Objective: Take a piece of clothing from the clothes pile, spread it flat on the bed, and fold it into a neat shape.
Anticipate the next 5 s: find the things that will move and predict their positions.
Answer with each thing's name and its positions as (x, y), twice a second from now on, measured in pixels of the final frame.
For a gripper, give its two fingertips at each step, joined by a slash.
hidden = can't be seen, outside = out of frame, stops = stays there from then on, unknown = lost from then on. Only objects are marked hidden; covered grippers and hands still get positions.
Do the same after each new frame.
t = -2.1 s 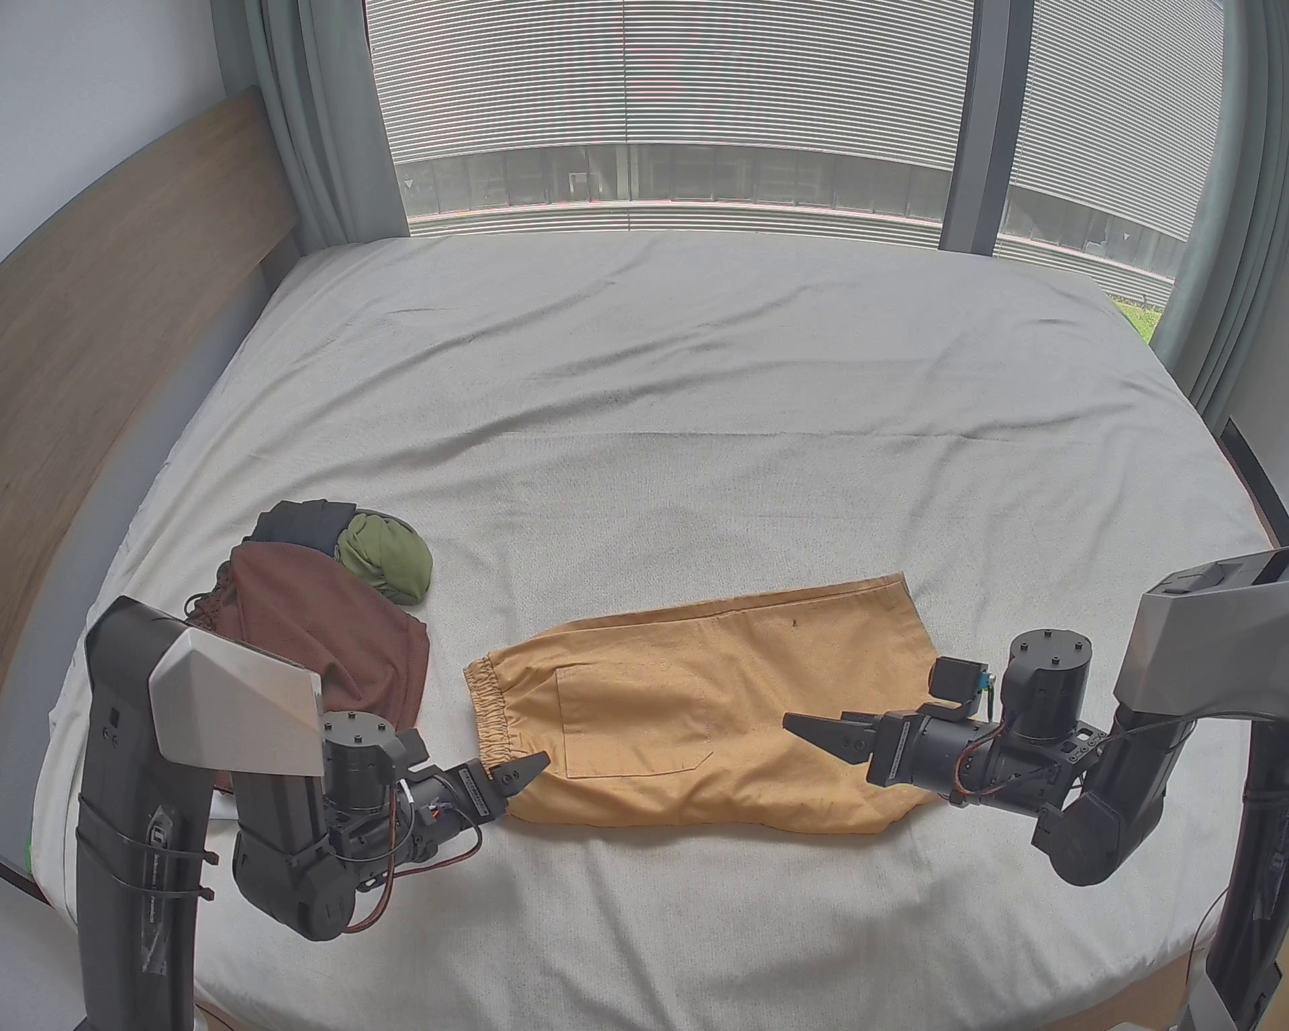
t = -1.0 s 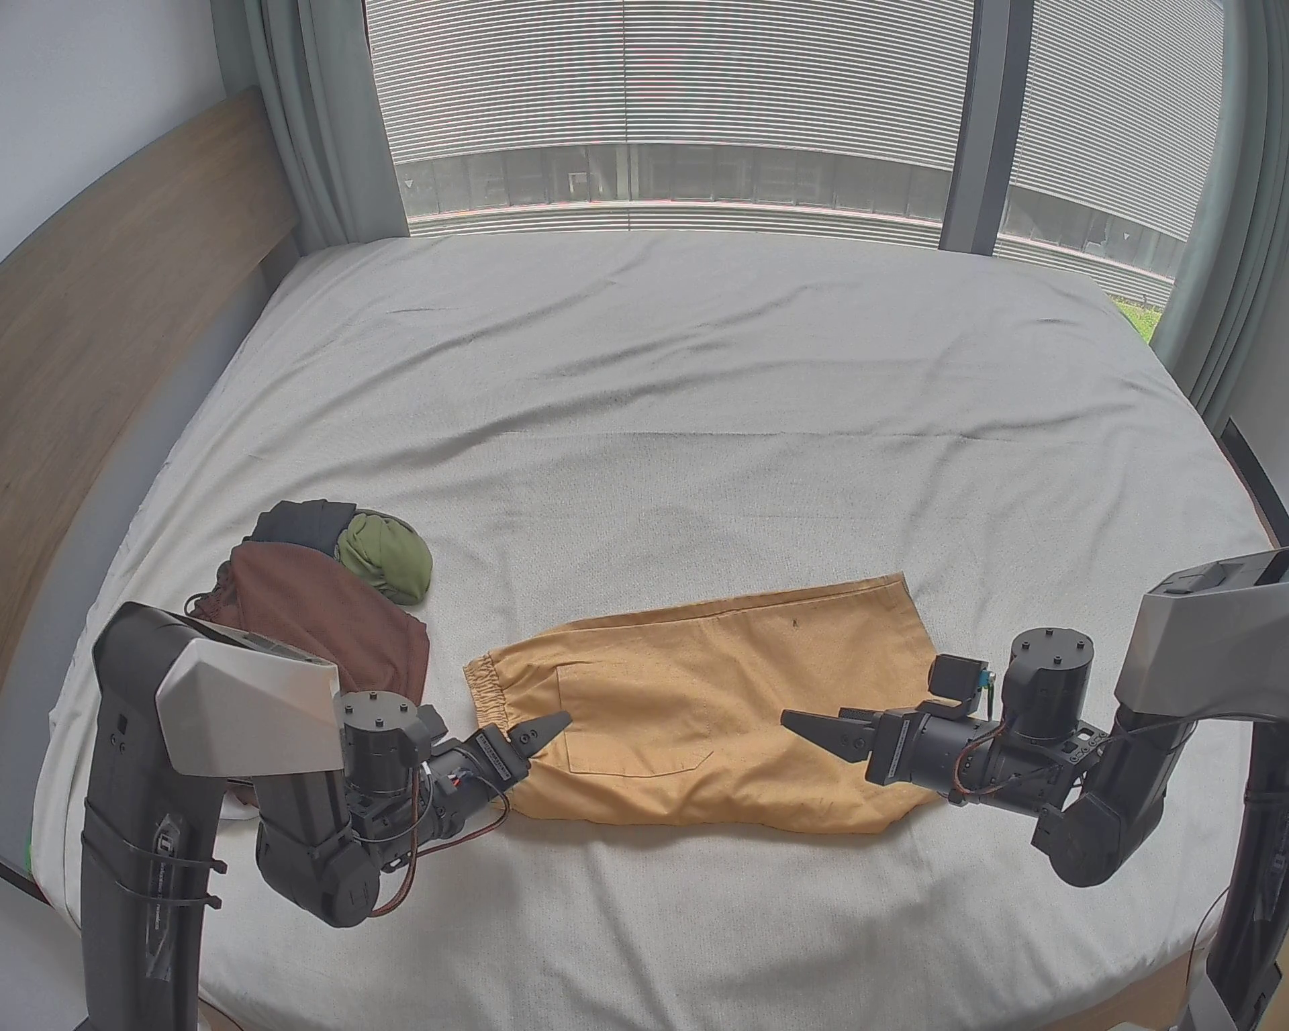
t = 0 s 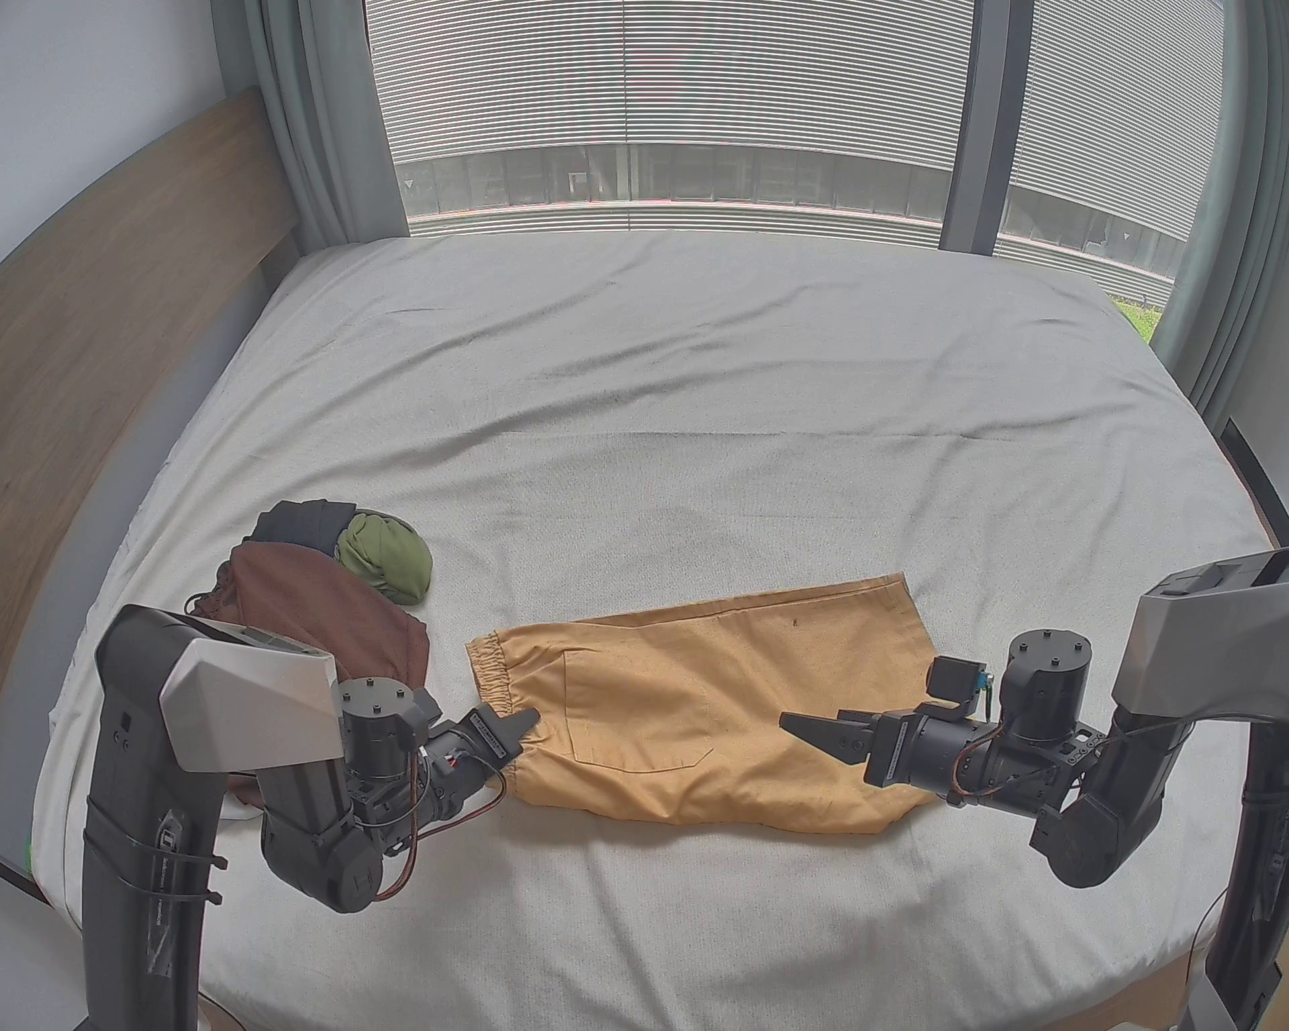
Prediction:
tan shorts: (719, 707) (711, 707) (673, 717) (653, 719) (652, 720) (679, 717) (705, 718) (730, 719) (743, 719) (753, 720) (759, 726)
robot's left gripper: (527, 719)/(536, 712) (509, 723)/(516, 718) (459, 717)/(466, 712) (407, 705)/(414, 700) (458, 689)/(466, 685) (535, 662)/(543, 658) (595, 659)/(604, 656) (664, 671)/(673, 668) (714, 674)/(723, 671) (763, 678)/(772, 675) (784, 693)/(793, 691)
robot's right gripper: (786, 713)/(842, 709) (787, 713)/(844, 710) (786, 714)/(842, 711) (783, 717)/(840, 713) (786, 709)/(842, 704) (797, 701)/(852, 698) (822, 678)/(875, 678) (857, 637)/(908, 644) (869, 623)/(919, 631) (882, 609)/(931, 619) (891, 595)/(938, 609)

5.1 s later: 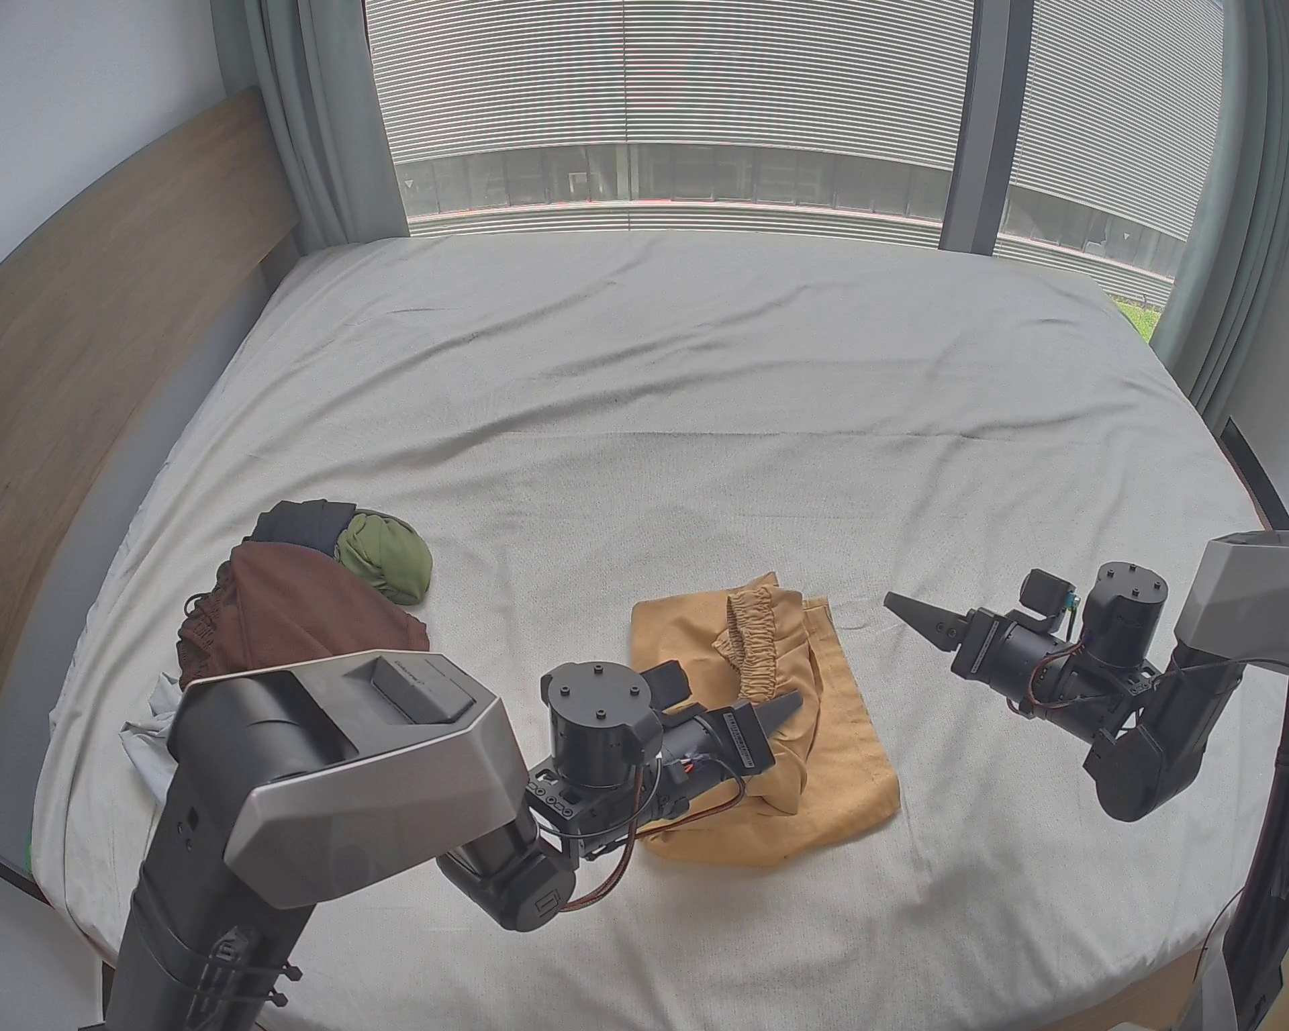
robot's left gripper: (786, 696)/(795, 693) (753, 697)/(827, 679) (692, 685)/(766, 670) (562, 667)/(627, 649) (412, 644)/(476, 665) (376, 706)/(442, 780) (373, 734)/(438, 806) (375, 744)/(440, 815) (375, 751)/(440, 823) stops
robot's right gripper: (891, 594)/(939, 608) (891, 594)/(938, 608) (885, 604)/(932, 617) (874, 619)/(922, 630) (867, 635)/(916, 645) (870, 668)/(921, 675) (880, 727)/(934, 734) (872, 758)/(927, 764) (847, 769)/(901, 780) (810, 771)/(864, 783) (797, 768)/(851, 779)

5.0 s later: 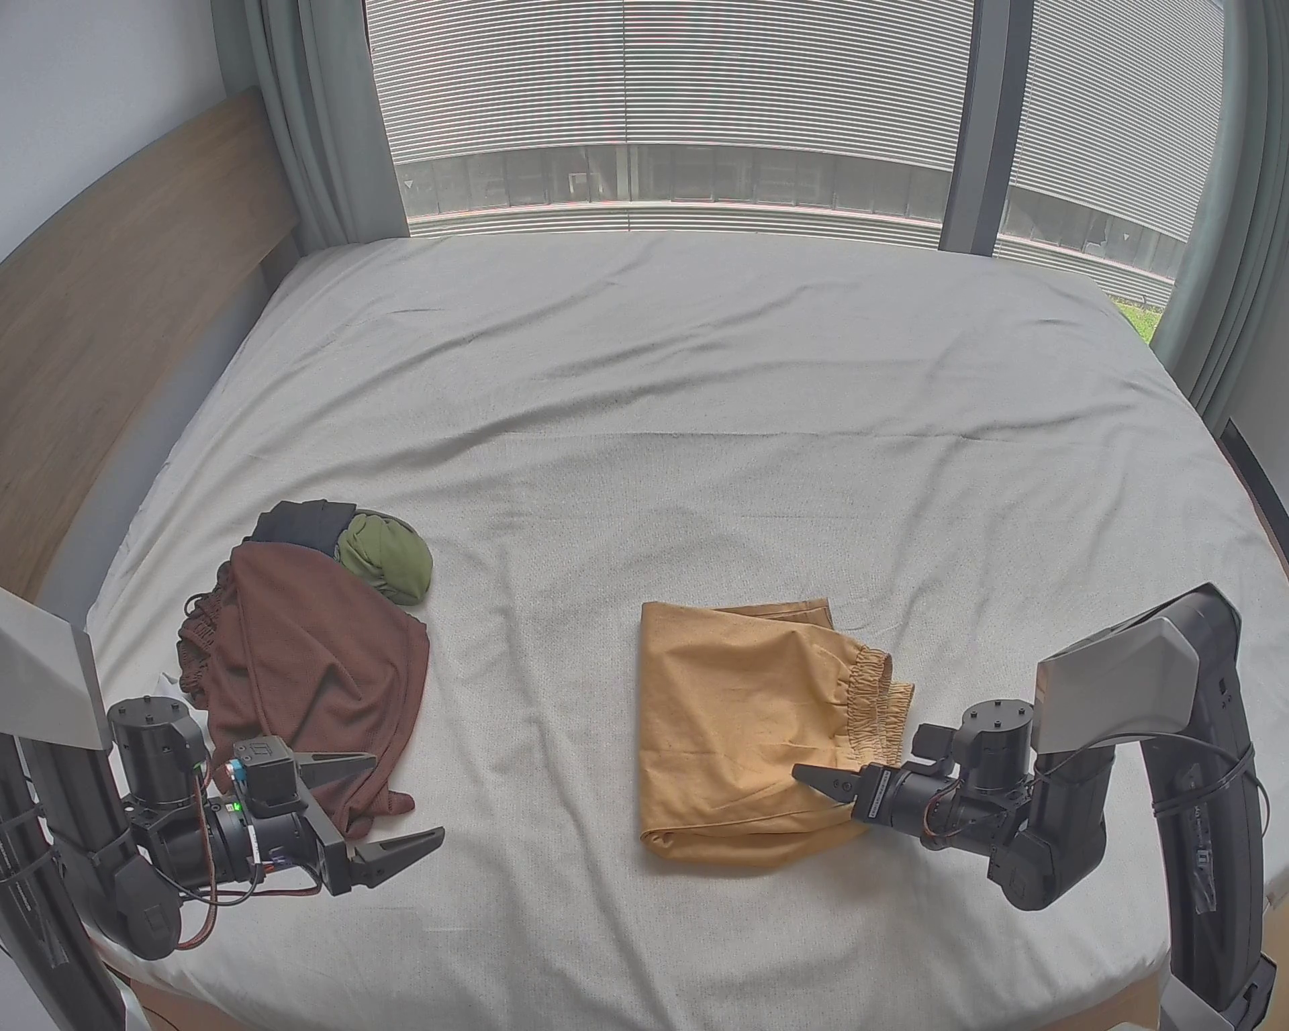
tan shorts: (767, 733) (762, 733) (753, 706) (743, 672) (730, 631) (707, 566) (690, 510) (684, 508) (661, 492) (671, 554) (684, 592)
robot's left gripper: (374, 759)/(439, 831) (375, 763)/(439, 835) (376, 767)/(440, 838) (380, 774)/(444, 847) (384, 776)/(447, 850) (384, 777)/(447, 850) (385, 780)/(448, 853) stops
robot's right gripper: (797, 768)/(851, 779) (816, 779)/(829, 782) (794, 732)/(806, 734) (781, 660)/(791, 661) (754, 588)/(765, 590) (734, 504)/(745, 508) (716, 444)/(727, 451) (712, 451)/(724, 458) (685, 425)/(696, 432) (700, 509)/(712, 512) (728, 585)/(739, 586)

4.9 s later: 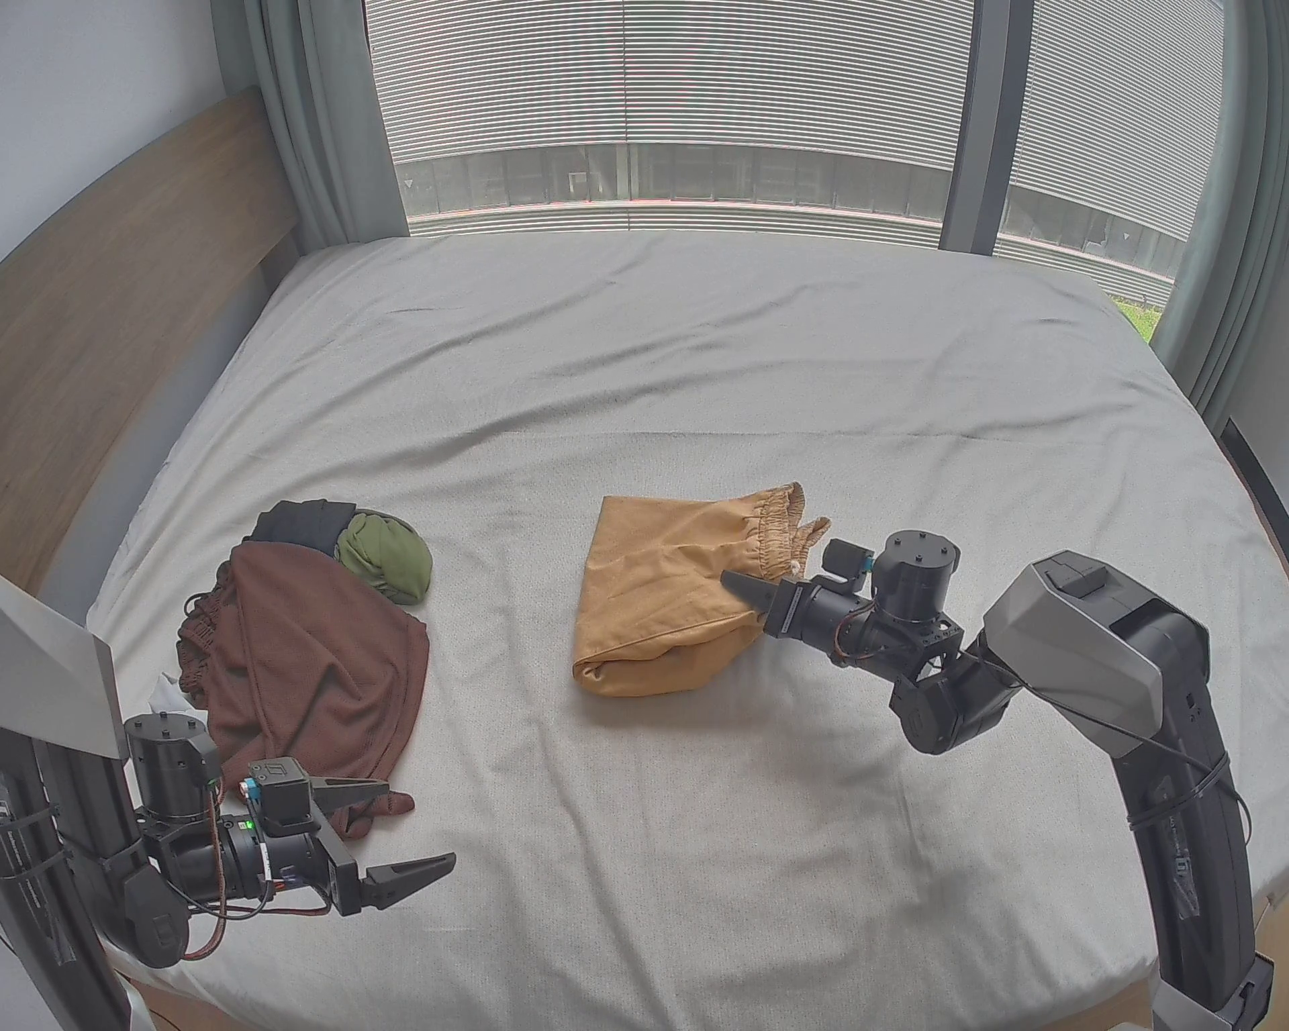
tan shorts: (683, 590) (689, 602) (697, 612) stops
robot's left gripper: (387, 787)/(450, 858) (388, 788)/(451, 859) (389, 787)/(451, 859) (390, 787)/(452, 859) (389, 787)/(452, 859) (390, 787)/(452, 859) (387, 780)/(450, 853) (369, 708)/(437, 801) (294, 630)/(370, 724) (249, 707)/(323, 807) (192, 826)/(259, 955)
robot's right gripper: (726, 571)/(737, 572) (734, 613)/(745, 613) (755, 607)/(805, 610) (773, 530)/(823, 536) (725, 574)/(778, 575) (722, 632)/(776, 629) (740, 576)/(795, 574) (865, 529)/(925, 514) (1061, 576)/(1100, 541) (1132, 636)/(1159, 587) (1201, 745)/(1222, 680)

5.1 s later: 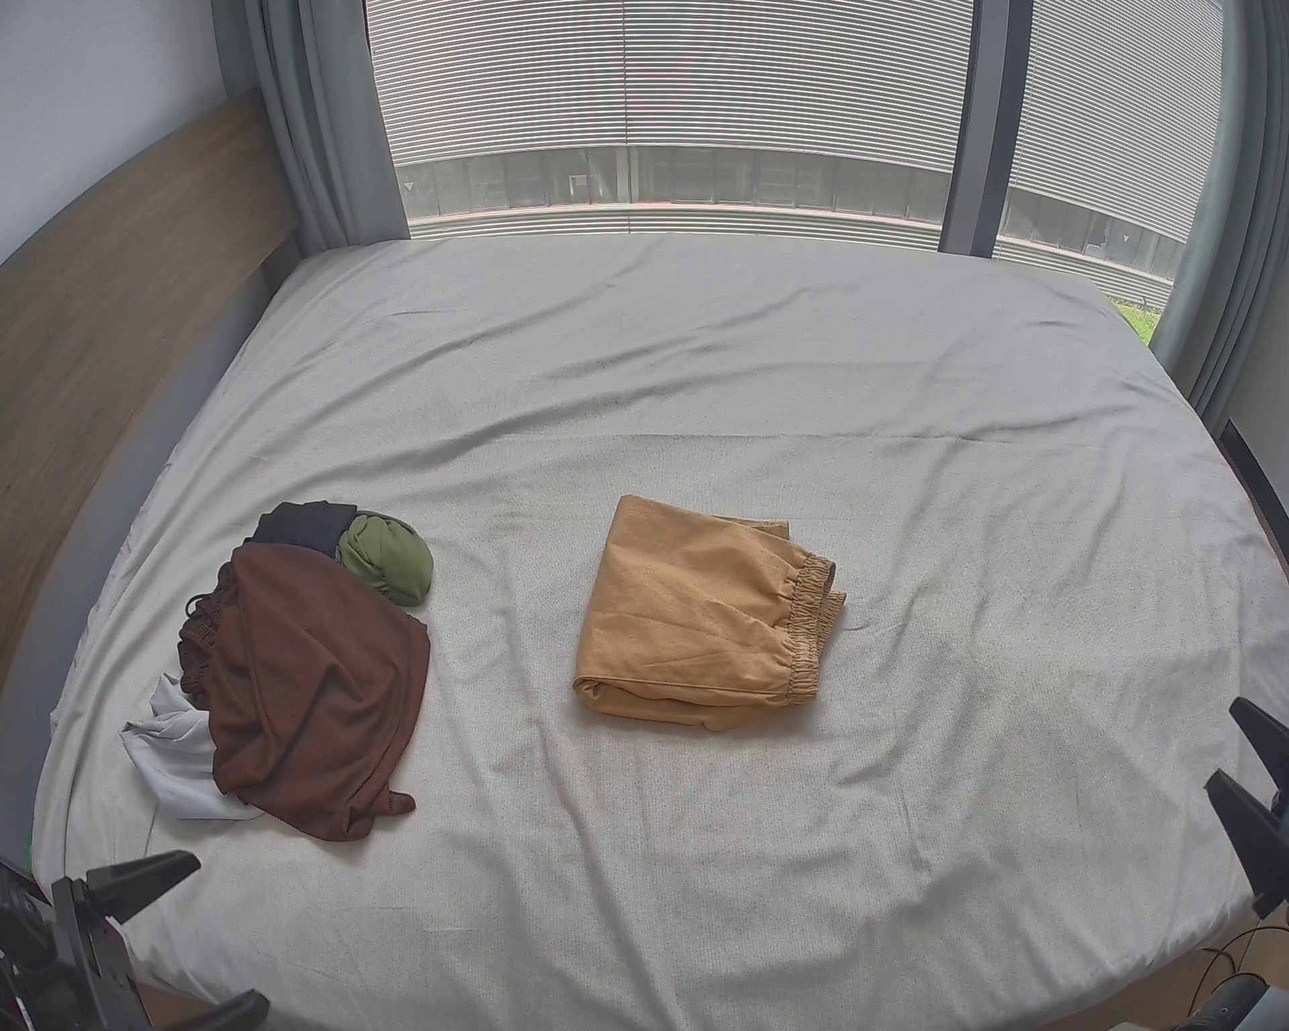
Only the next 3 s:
robot's left gripper: (190, 853)/(254, 988) (190, 939)/outside (131, 889)/(215, 995) (77, 861)/(165, 934) (42, 854)/(125, 895) (60, 863)/(152, 917) (60, 863)/(152, 918)
robot's right gripper: (1216, 766)/(1237, 698) (1216, 881)/(1252, 803) (1229, 849)/(1285, 804) (1224, 851)/(1288, 811) stops

